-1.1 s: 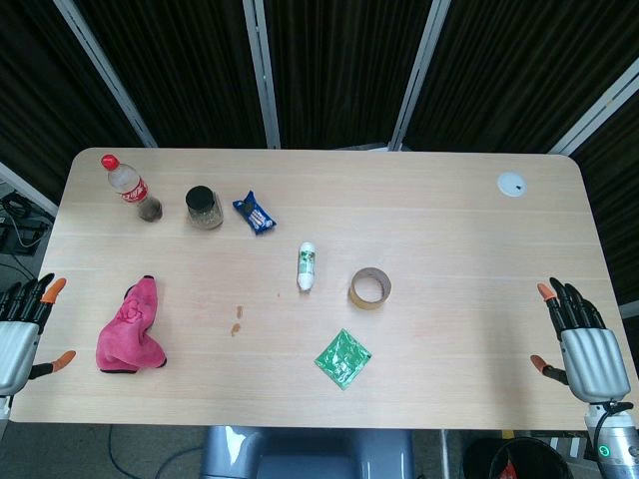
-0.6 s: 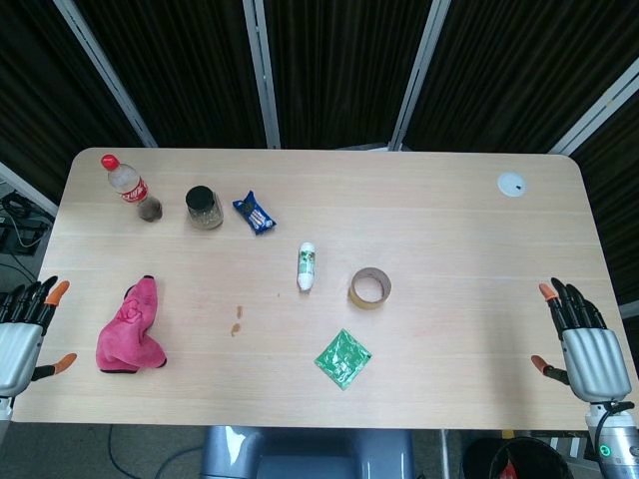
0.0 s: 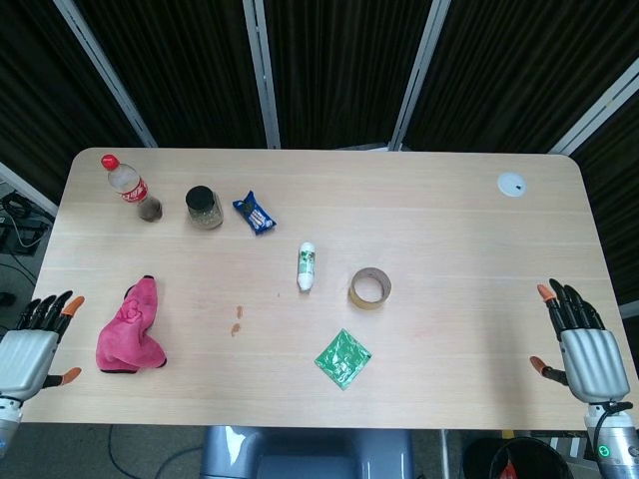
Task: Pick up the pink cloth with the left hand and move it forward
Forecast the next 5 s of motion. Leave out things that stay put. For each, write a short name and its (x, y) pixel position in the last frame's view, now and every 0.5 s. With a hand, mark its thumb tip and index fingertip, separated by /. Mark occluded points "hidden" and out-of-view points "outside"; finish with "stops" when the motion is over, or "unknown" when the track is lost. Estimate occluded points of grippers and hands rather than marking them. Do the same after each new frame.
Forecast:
pink cloth: (130, 333) (130, 333) (132, 338) (137, 346) (187, 313) (243, 317) (256, 330) (223, 320) (180, 304) (166, 280) (180, 274)
left robot hand: (80, 369)/(83, 297) (103, 374)/(116, 318) (123, 366)/(134, 322) (135, 355)/(142, 326) (178, 325)/(188, 291) (235, 329)/(247, 300) (251, 342)/(261, 318) (217, 331)/(226, 307) (172, 315)/(179, 288) (156, 291)/(162, 260) (170, 280)/(179, 234)

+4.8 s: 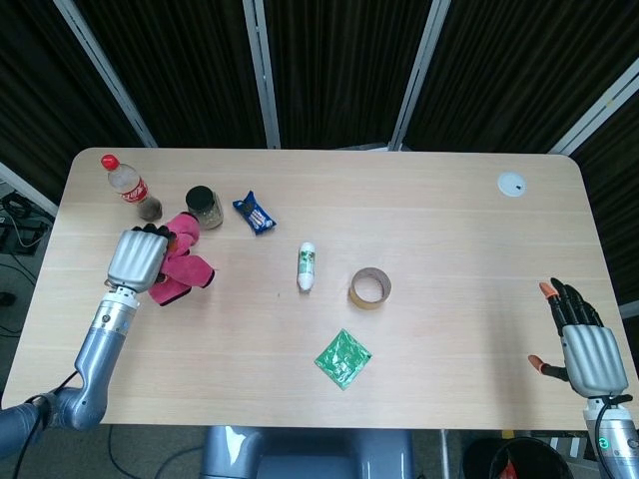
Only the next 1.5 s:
pink cloth: (179, 261) (183, 292) stops
left robot hand: (167, 276)/(174, 241) (175, 285)/(187, 225) (141, 302)/(139, 234) (74, 357)/(63, 283)

